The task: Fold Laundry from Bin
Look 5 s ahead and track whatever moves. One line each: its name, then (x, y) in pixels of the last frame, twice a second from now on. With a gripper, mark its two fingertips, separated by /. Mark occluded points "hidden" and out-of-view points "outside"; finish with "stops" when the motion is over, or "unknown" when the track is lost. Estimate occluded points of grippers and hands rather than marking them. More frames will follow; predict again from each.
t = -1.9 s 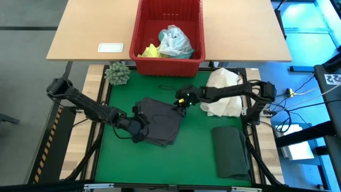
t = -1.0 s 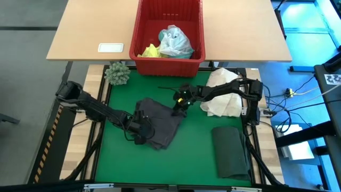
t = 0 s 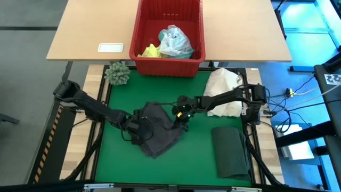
dark gray garment: (158, 129) (159, 133) (163, 135) (170, 134) (178, 133) (173, 127) (169, 124) (169, 123) (172, 122) (172, 124) (173, 126)
robot's left gripper: (147, 128)/(147, 128) (150, 122)/(149, 124) (156, 111)/(155, 116) (162, 108)/(161, 113) (167, 105)/(165, 111) (172, 99)/(169, 106) (173, 96)/(170, 102) (170, 100)/(167, 104) (167, 102)/(166, 103) (165, 100)/(165, 100) (162, 116)/(162, 116)
robot's right gripper: (173, 129)/(173, 128) (176, 133)/(176, 132) (181, 129)/(181, 128) (188, 130)/(189, 129) (194, 131)/(194, 130) (190, 122)/(190, 121) (186, 117)/(186, 116) (186, 116)/(186, 115) (188, 108)/(188, 107) (190, 104)/(191, 103) (190, 110)/(190, 110)

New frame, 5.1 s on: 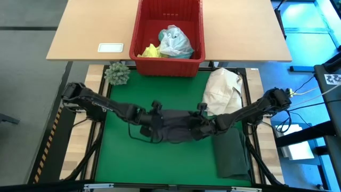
dark gray garment: (173, 126) (173, 125) (173, 123) (172, 127) (170, 132) (170, 131) (170, 130) (170, 130) (169, 130) (169, 132) (169, 133)
robot's left gripper: (161, 119)/(161, 119) (160, 123)/(160, 123) (161, 114)/(161, 114) (162, 114)/(162, 114) (162, 114)/(162, 114) (164, 115)/(164, 115) (161, 127)/(161, 127) (158, 133)/(158, 133) (157, 139)/(157, 139) (156, 142)/(156, 142) (156, 141)/(155, 142)
robot's right gripper: (189, 114)/(189, 113) (187, 116)/(187, 115) (184, 113)/(185, 110) (180, 126)/(181, 119) (173, 142)/(173, 138) (175, 132)/(175, 132) (177, 117)/(177, 117) (178, 128)/(178, 127) (173, 122)/(173, 122) (170, 127)/(170, 127) (172, 140)/(172, 140)

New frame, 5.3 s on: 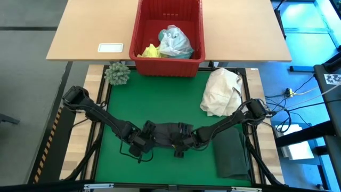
robot's left gripper: (153, 138)/(150, 141) (154, 129)/(153, 134) (162, 128)/(161, 133) (155, 131)/(155, 135) (157, 130)/(157, 135) (158, 136)/(158, 138) (155, 135)/(155, 138) (153, 136)/(153, 138) (156, 134)/(156, 137) (164, 145)/(161, 151) (170, 141)/(164, 152)
robot's right gripper: (172, 140)/(172, 140) (171, 140)/(171, 140) (171, 139)/(171, 139) (171, 140)/(171, 140) (171, 135)/(171, 135) (183, 130)/(183, 130) (185, 135)/(185, 135) (186, 144)/(186, 144) (183, 130)/(183, 127) (183, 121)/(183, 116) (181, 124)/(182, 120)

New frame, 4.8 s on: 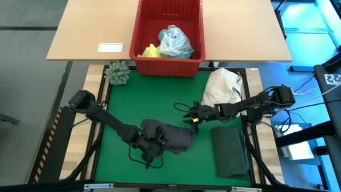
dark gray garment: (167, 136) (166, 135) (163, 135) (163, 134) (163, 132) (163, 132) (163, 132) (164, 132) (165, 130) stops
robot's left gripper: (168, 141)/(163, 151) (168, 139)/(163, 149) (161, 139)/(156, 147) (157, 134)/(152, 140) (152, 131)/(147, 137) (153, 138)/(148, 144) (157, 140)/(150, 146) (165, 141)/(157, 144) (168, 135)/(161, 138) (165, 129)/(160, 133) (165, 129)/(160, 133)
robot's right gripper: (183, 121)/(183, 117) (179, 129)/(179, 125) (178, 141)/(177, 137) (180, 145)/(179, 141) (180, 141)/(180, 137) (179, 139)/(179, 135) (179, 139)/(179, 134) (177, 140)/(177, 135) (174, 142)/(174, 138) (175, 142)/(175, 138) (180, 134)/(180, 130)

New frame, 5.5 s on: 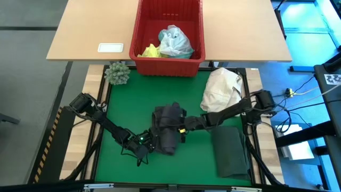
dark gray garment: (167, 129) (166, 129) (168, 130) (167, 128) (182, 133) (193, 131) (192, 132) (190, 134) stops
folded dark green cloth: (231, 153) (231, 153) (231, 153) (231, 153) (231, 153) (231, 153) (231, 153) (227, 151) (219, 147) (210, 143) (204, 141)
robot's left gripper: (165, 129)/(160, 133) (166, 129)/(161, 133) (166, 129)/(163, 131) (164, 129)/(163, 130) (177, 133)/(177, 134) (191, 130)/(191, 132) (189, 129)/(188, 130) (185, 133)/(185, 134) stops
robot's right gripper: (169, 127)/(169, 127) (164, 131)/(164, 131) (165, 134)/(165, 133) (172, 134)/(172, 129) (196, 117)/(198, 110) (210, 113)/(212, 107) (227, 134)/(227, 134) (230, 141)/(230, 141) (234, 151)/(234, 151) (217, 146)/(217, 146) (205, 139)/(205, 139)

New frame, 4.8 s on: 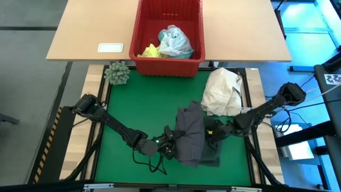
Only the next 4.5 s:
folded dark green cloth: (205, 141) (204, 141) (204, 141) (198, 141) (191, 140) stops
robot's left gripper: (185, 134)/(185, 135) (187, 136)/(186, 137) (191, 132)/(190, 133) (185, 128)/(185, 129) (183, 129)/(183, 130) (182, 137)/(182, 139) (184, 137)/(184, 138) (188, 138)/(188, 139) (187, 139)/(185, 143) (179, 135)/(177, 142)
robot's right gripper: (205, 138)/(205, 138) (213, 126)/(213, 126) (215, 123)/(215, 123) (214, 136)/(214, 136) (199, 135)/(199, 135) (205, 123)/(205, 123) (196, 121)/(196, 121) (191, 129)/(191, 129) stops

